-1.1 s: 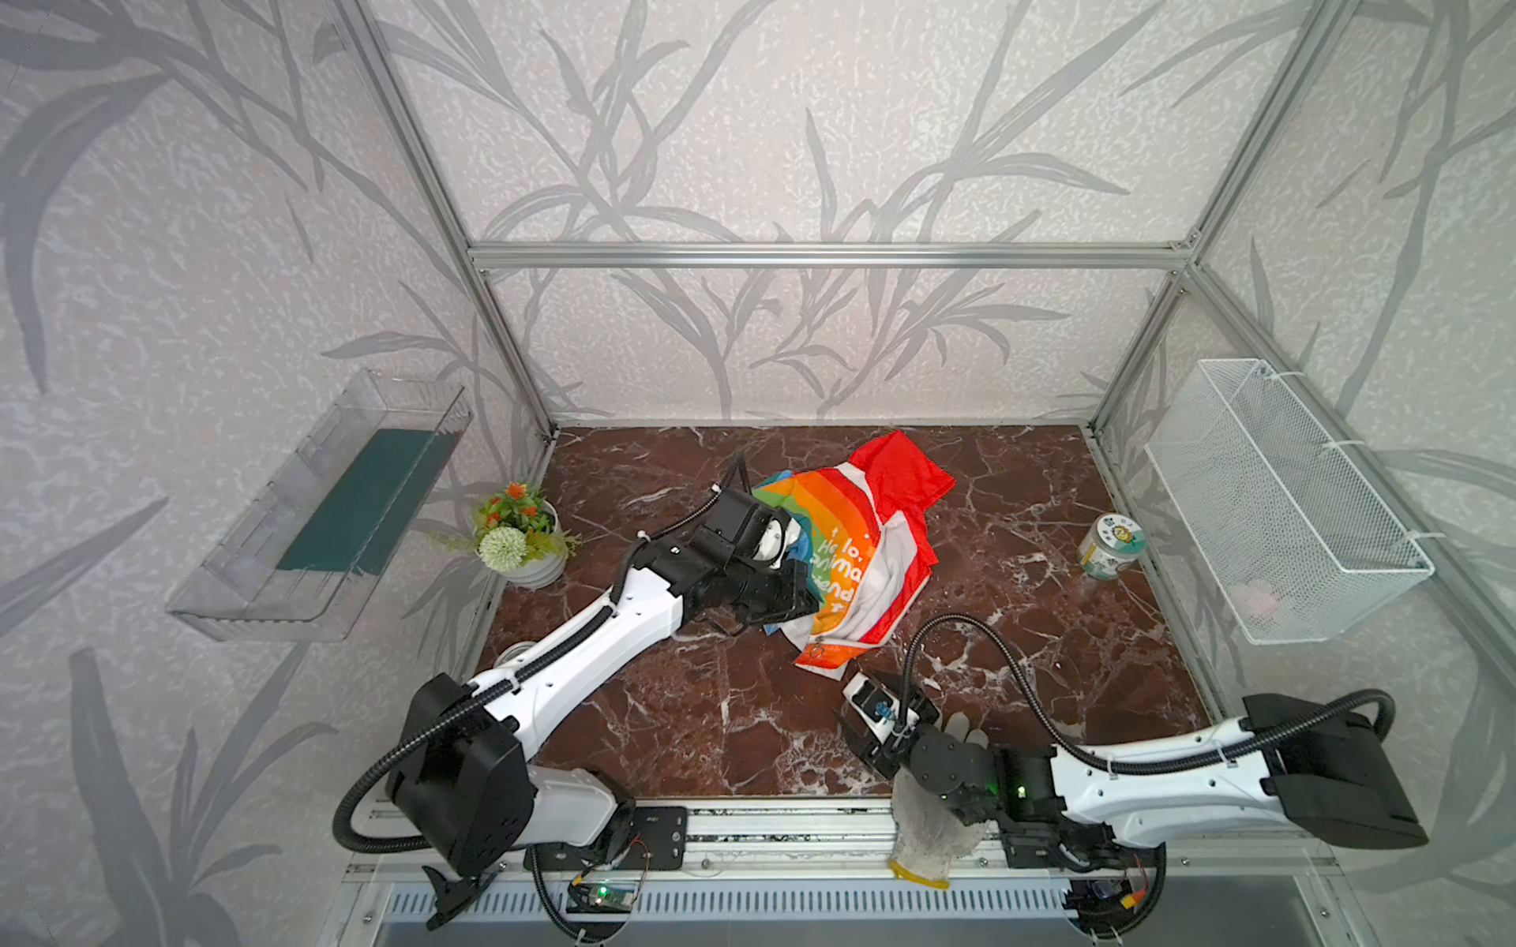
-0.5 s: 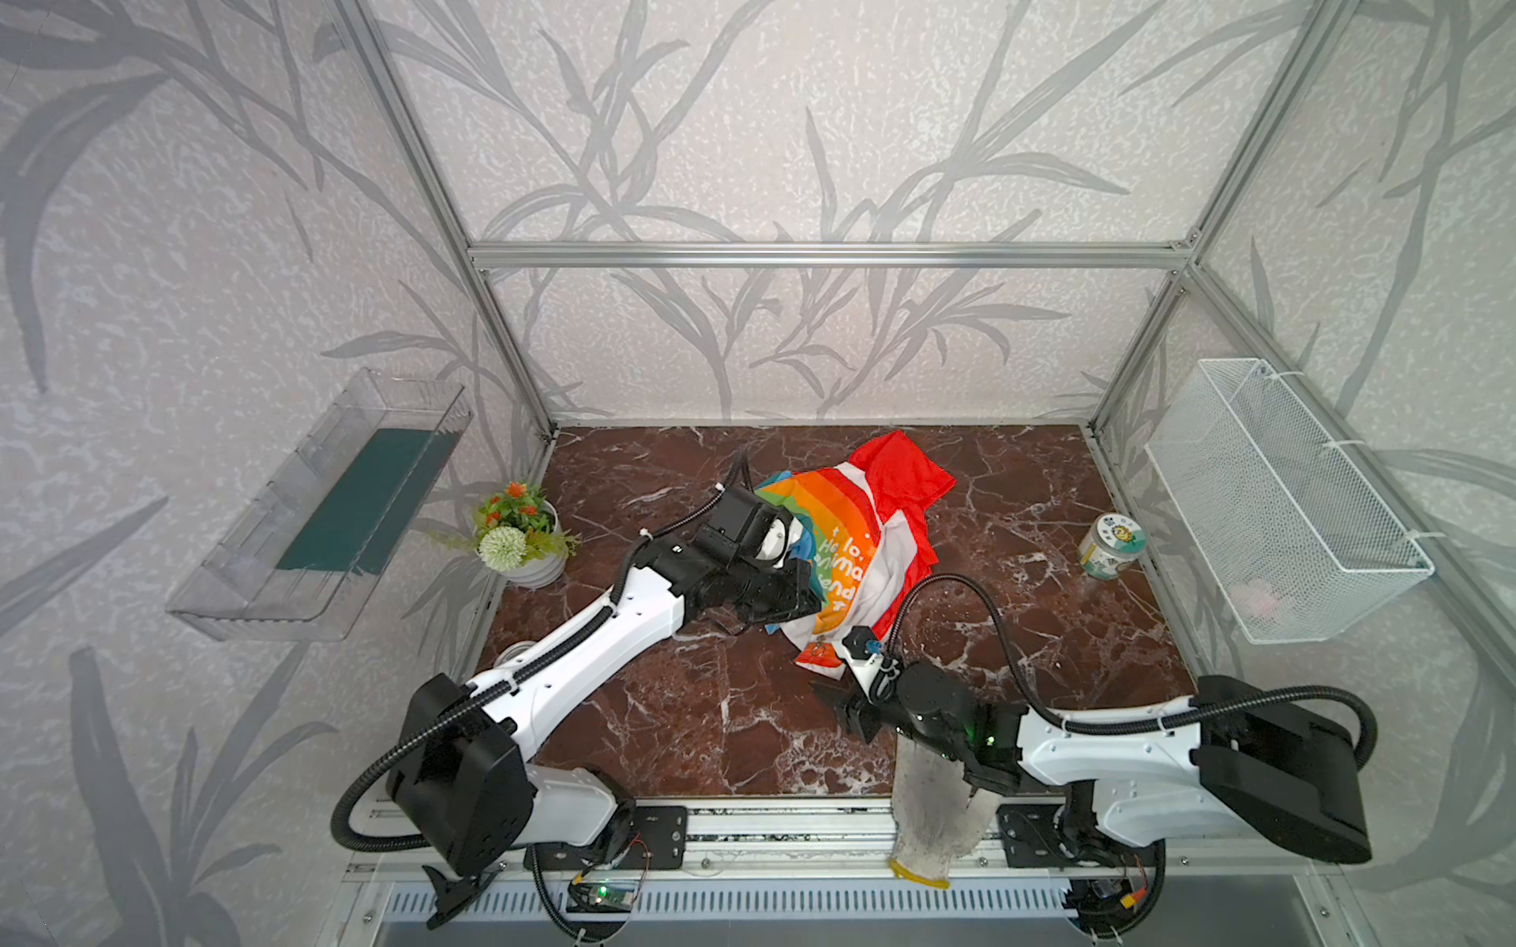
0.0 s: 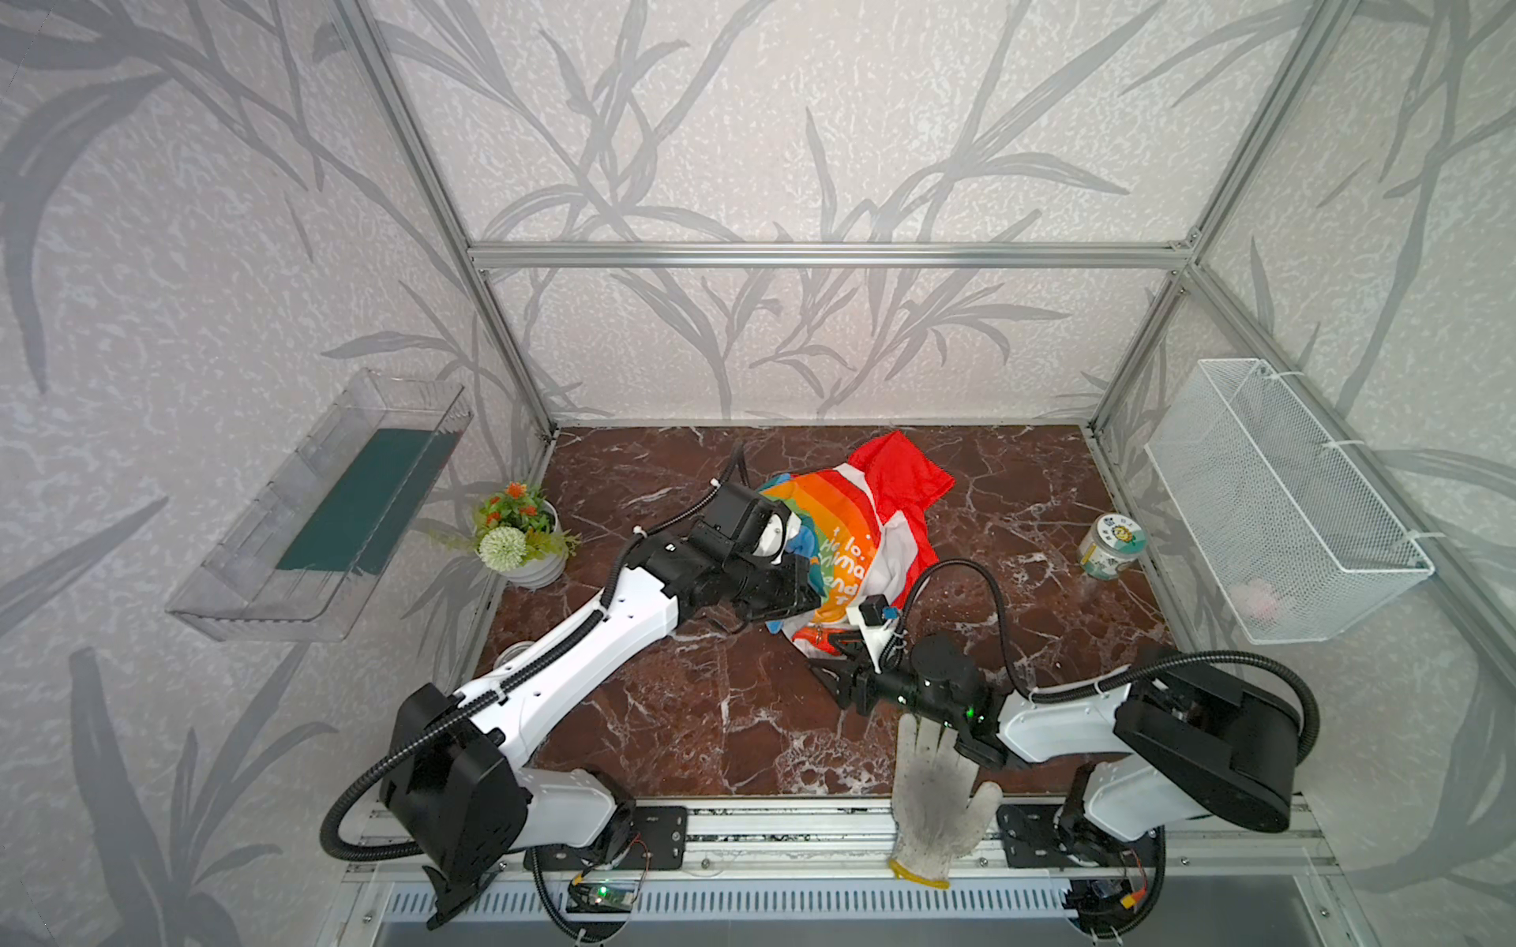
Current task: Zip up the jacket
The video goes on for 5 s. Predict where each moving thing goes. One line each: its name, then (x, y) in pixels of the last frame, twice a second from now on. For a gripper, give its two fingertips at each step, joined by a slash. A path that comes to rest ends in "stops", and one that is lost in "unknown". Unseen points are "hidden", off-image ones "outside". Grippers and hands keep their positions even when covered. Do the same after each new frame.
robot's left gripper: (821, 604)/(821, 604) (819, 601)/(819, 601) (818, 600)/(818, 600) (818, 600)/(818, 600) (785, 609)/(785, 609) (767, 623)/(782, 618) (772, 643)/(790, 632) (784, 634)/(799, 623) (795, 622)/(795, 622) (788, 627)/(788, 627) (752, 617)/(752, 617)
robot's right gripper: (806, 665)/(827, 641) (799, 657)/(819, 634) (803, 640)/(818, 624) (813, 623)/(814, 622) (830, 628)/(831, 627) (806, 644)/(807, 643) (796, 649)/(797, 648) (799, 640)/(800, 640) (800, 639)/(801, 638) (818, 635)/(819, 634) (876, 593)/(877, 592)

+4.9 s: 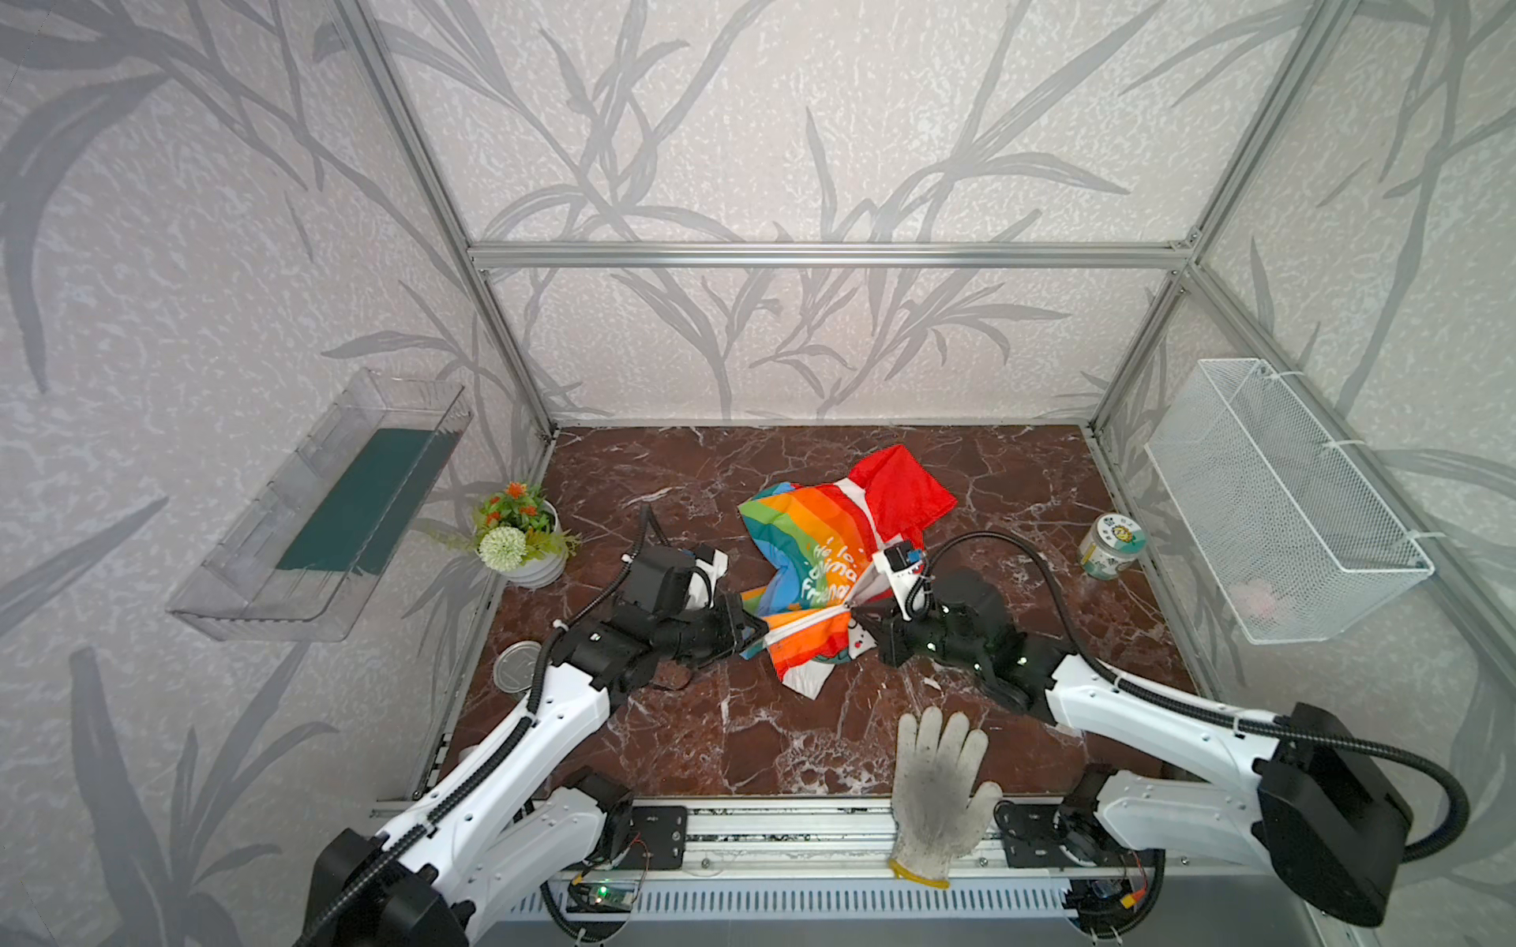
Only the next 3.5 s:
rainbow red and white jacket: (841, 554) (842, 578) (846, 596) (858, 602) stops
robot's left gripper: (765, 627)/(765, 627) (724, 601)/(724, 601) (718, 583)/(718, 583) (730, 593)/(730, 593) (666, 569)/(723, 569) (622, 552)/(683, 553) (603, 556)/(662, 552) (585, 560)/(642, 549)
robot's right gripper: (854, 611)/(855, 611) (918, 562)/(919, 561) (949, 557)/(950, 556) (959, 627)/(960, 627) (972, 628)/(1035, 637) (994, 592)/(1059, 591) (981, 570)/(1041, 566) (977, 544)/(1035, 539)

